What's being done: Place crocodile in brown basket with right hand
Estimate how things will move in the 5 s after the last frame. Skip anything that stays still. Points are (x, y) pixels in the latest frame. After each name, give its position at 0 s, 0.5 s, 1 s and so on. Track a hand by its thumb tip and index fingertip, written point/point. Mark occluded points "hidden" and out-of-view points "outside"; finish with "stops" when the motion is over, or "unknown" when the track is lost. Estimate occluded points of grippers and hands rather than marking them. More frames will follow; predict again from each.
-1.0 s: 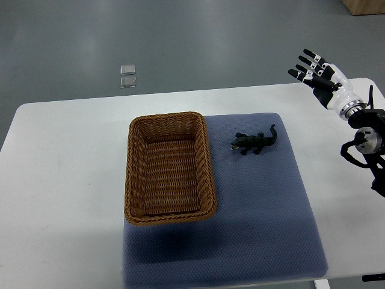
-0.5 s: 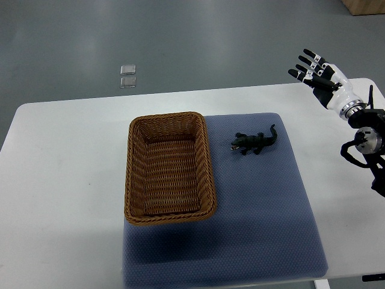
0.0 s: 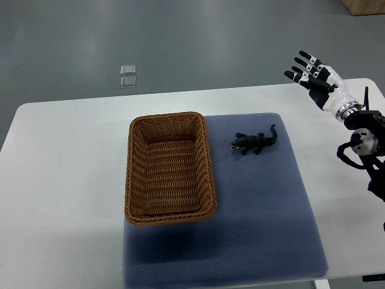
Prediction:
white and black robot hand: (286, 73)/(301, 52) (286, 76)/(300, 55) (286, 73)/(301, 52) (281, 93)/(284, 69) (274, 118)/(262, 92) (268, 143)/(240, 114) (262, 154)/(230, 126) (263, 157)/(231, 134) (263, 156)/(233, 137) (264, 154)/(237, 138) (264, 151)/(240, 137)

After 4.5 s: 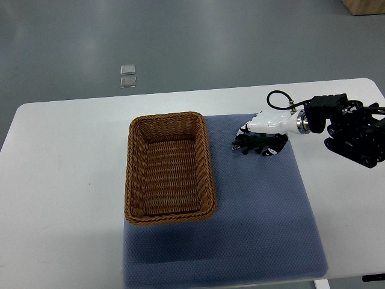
dark green toy crocodile: (256, 141) (257, 141) (258, 140) (258, 138) (258, 135) (240, 133) (214, 132) (189, 131) (176, 150) (164, 171) (162, 173)
white and black robot hand: (264, 154)/(237, 138) (264, 151)/(240, 137) (264, 148)/(242, 136) (263, 144)/(243, 133) (262, 140)/(242, 129) (245, 139)/(224, 128) (221, 138)/(198, 128) (197, 138)/(172, 128) (191, 148)/(156, 132) (187, 160)/(142, 137) (213, 106)/(191, 57)

